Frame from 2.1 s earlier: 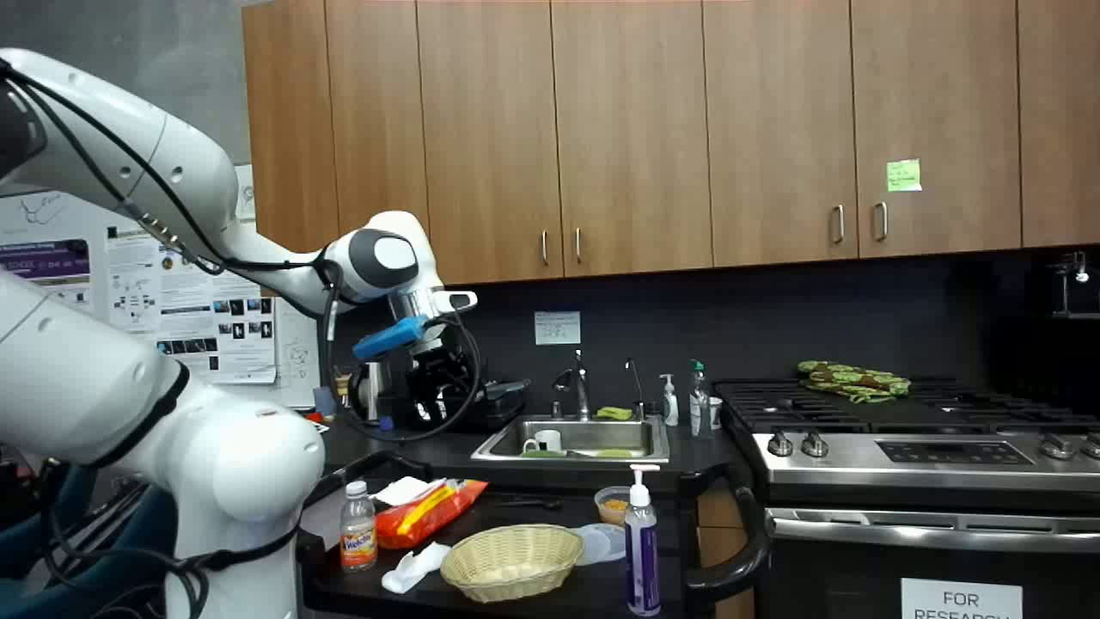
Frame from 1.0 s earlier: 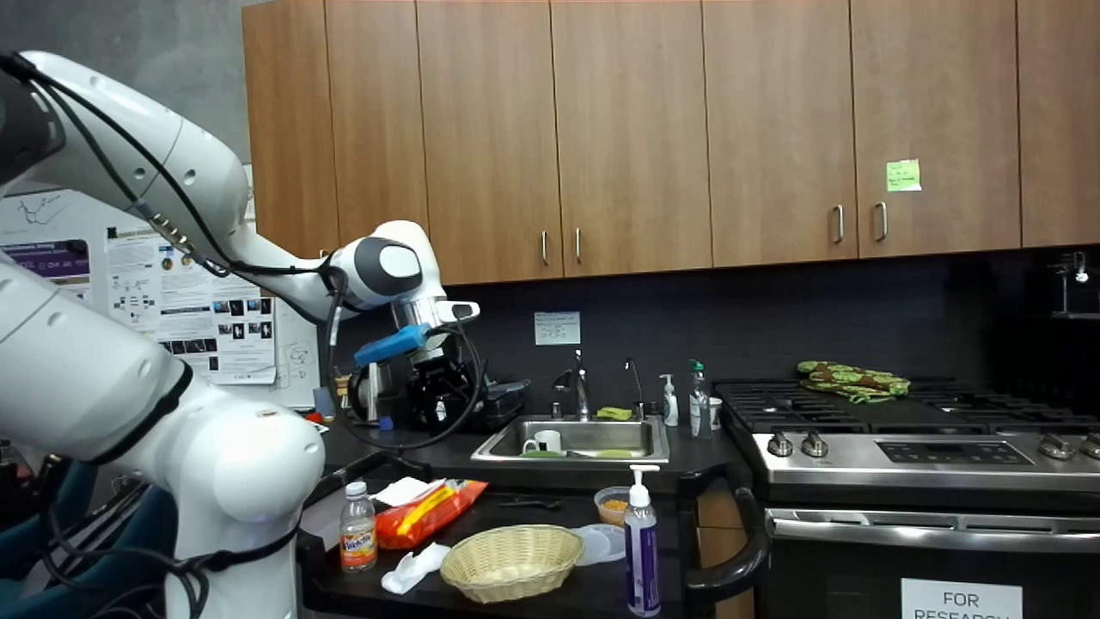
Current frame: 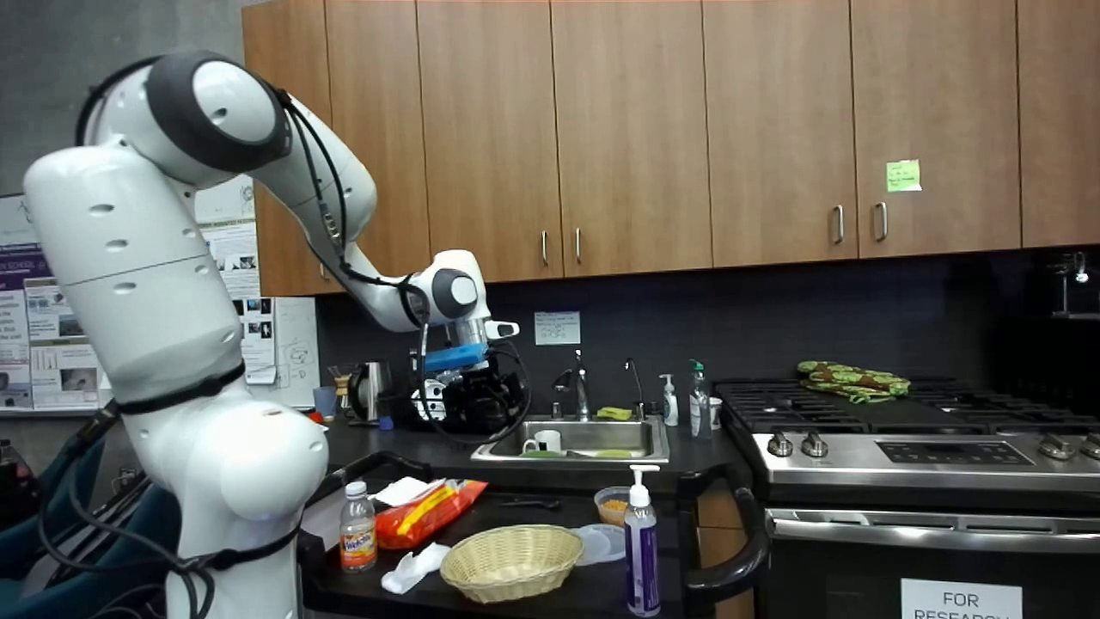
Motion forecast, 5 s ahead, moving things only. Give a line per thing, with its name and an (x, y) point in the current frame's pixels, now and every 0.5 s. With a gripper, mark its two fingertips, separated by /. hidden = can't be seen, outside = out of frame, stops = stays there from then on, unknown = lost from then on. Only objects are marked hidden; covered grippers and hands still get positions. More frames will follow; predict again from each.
gripper: (512, 428)/(476, 432) (524, 434)/(492, 434) (524, 451)/(499, 451) (528, 468)/(512, 467) (535, 479)/(529, 472) (529, 488)/(531, 481) (527, 497)/(533, 490) (532, 509)/(538, 502) (534, 507)/(536, 503) (535, 501)/(535, 501) (536, 490)/(537, 489)

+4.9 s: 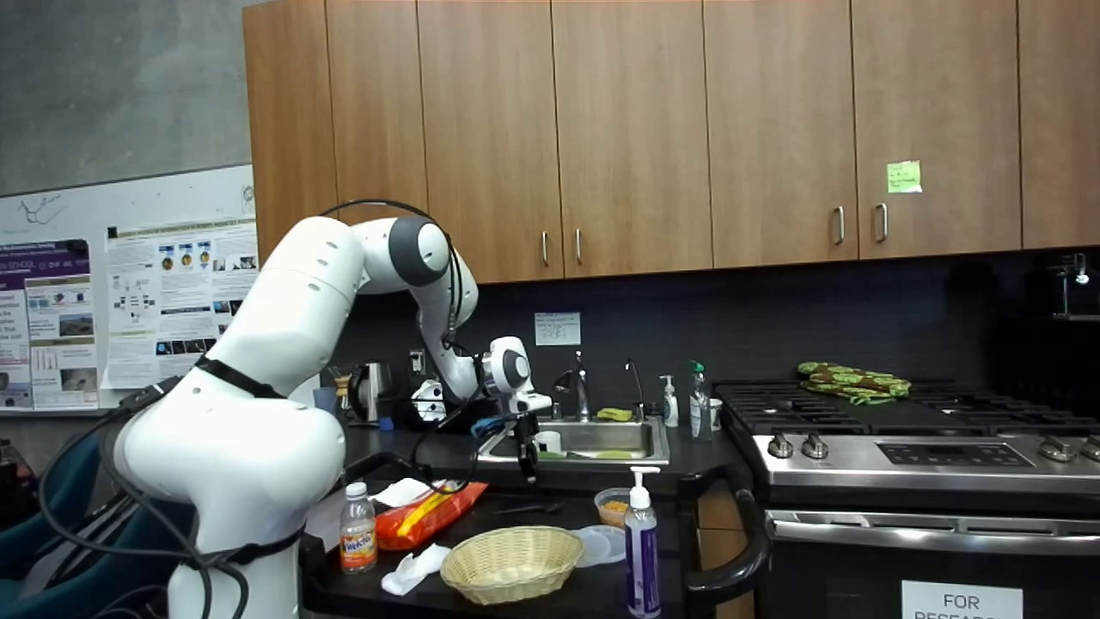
gripper: (536, 491)/(536, 491) (534, 496)/(536, 492) (530, 504)/(533, 497) (532, 509)/(532, 506) (533, 505)/(533, 505) (535, 504)/(534, 500) (541, 503)/(534, 493) (538, 498)/(527, 485) (533, 509)/(521, 493) (529, 513)/(520, 501) (523, 510)/(521, 507)

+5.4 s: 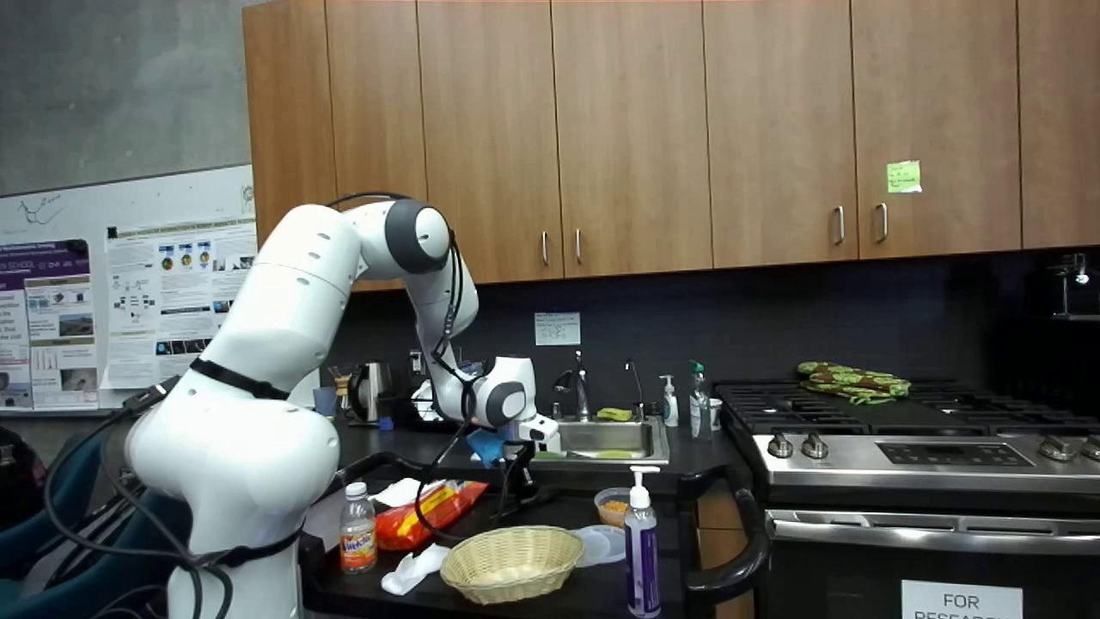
black plastic spoon: (522, 511) (521, 509) (520, 507) (519, 506) (520, 497) (519, 478) (515, 470) (508, 466) (496, 480) (487, 492) (497, 506)
gripper: (524, 509)/(521, 506) (525, 511)/(520, 504) (524, 504)/(523, 502) (524, 503)/(524, 503) (530, 494)/(530, 494) (532, 473)/(532, 472) (526, 462)/(526, 462) (522, 466)/(521, 466) (504, 485)/(504, 485) (502, 505)/(502, 505) (510, 513)/(509, 513)

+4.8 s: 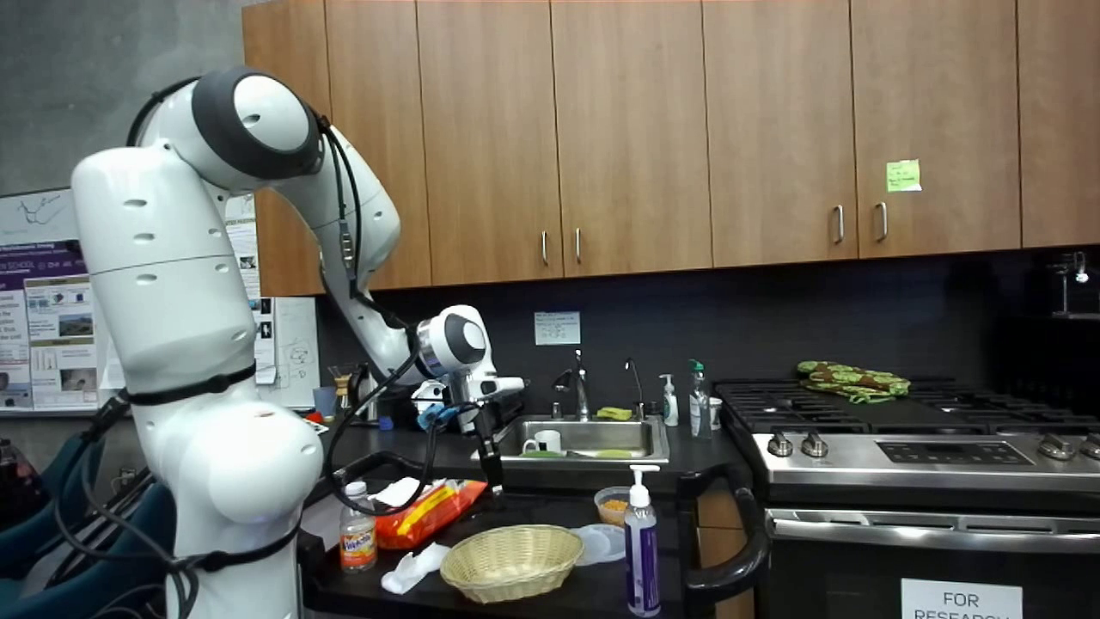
black plastic spoon: (486, 495) (512, 523) (534, 523) (547, 536) stops
gripper: (502, 509)/(502, 509) (524, 521)/(524, 521) (545, 519)/(544, 519) (555, 532)/(555, 532) (562, 530)/(557, 532) (559, 513)/(547, 513) (559, 496)/(548, 492) (557, 480)/(553, 479) (536, 483)/(541, 484) stops

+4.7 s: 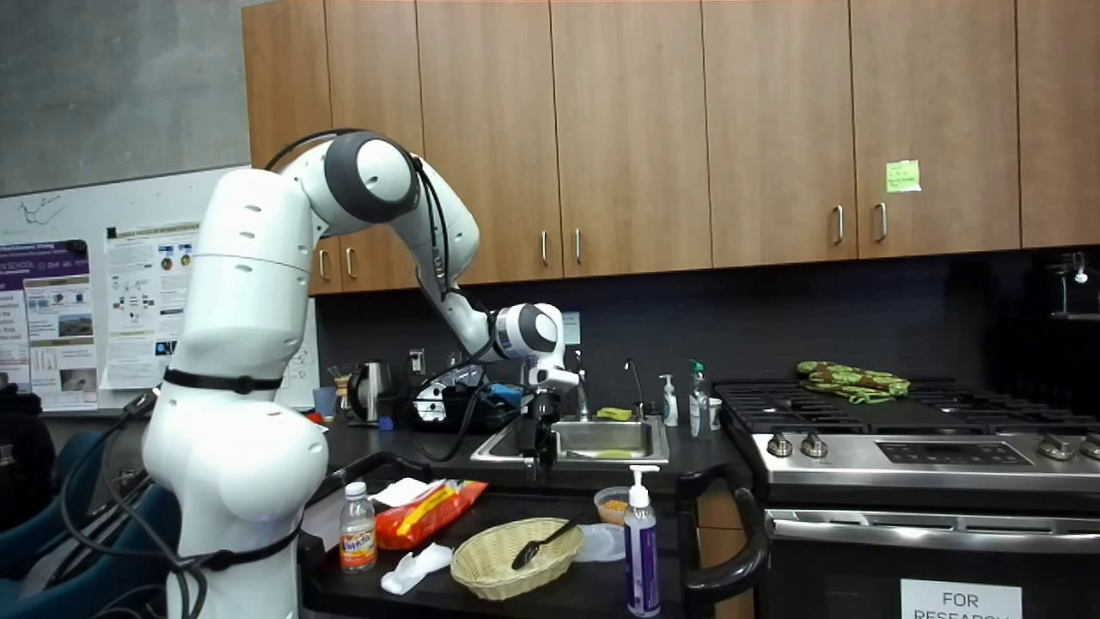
black plastic spoon: (543, 543) (543, 543) (543, 543) (543, 543) (543, 543) (543, 543) (543, 543) (542, 545) (540, 546) (527, 550) (518, 559)
gripper: (532, 483)/(546, 487) (535, 485)/(554, 488) (540, 488)/(564, 495) (540, 494)/(568, 502) (537, 497)/(567, 505) (542, 499)/(574, 506) (548, 503)/(581, 510) (550, 509)/(583, 515) (553, 517)/(580, 522) (561, 522)/(567, 523) (560, 521)/(560, 521)

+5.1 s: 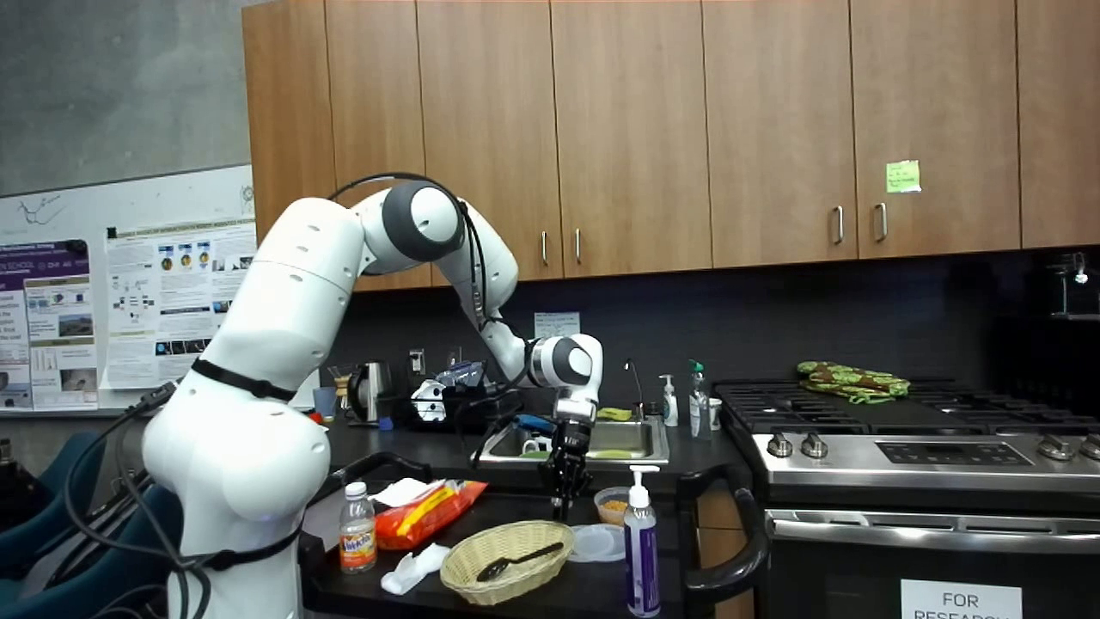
gripper: (558, 520)/(560, 521) (536, 512)/(554, 513) (523, 520)/(549, 515) (531, 545)/(548, 529) (545, 531)/(553, 508) (528, 520)/(532, 495) (509, 533)/(510, 507) (499, 549)/(500, 523) (501, 565)/(502, 539) (504, 578)/(505, 557) (504, 574)/(504, 568)

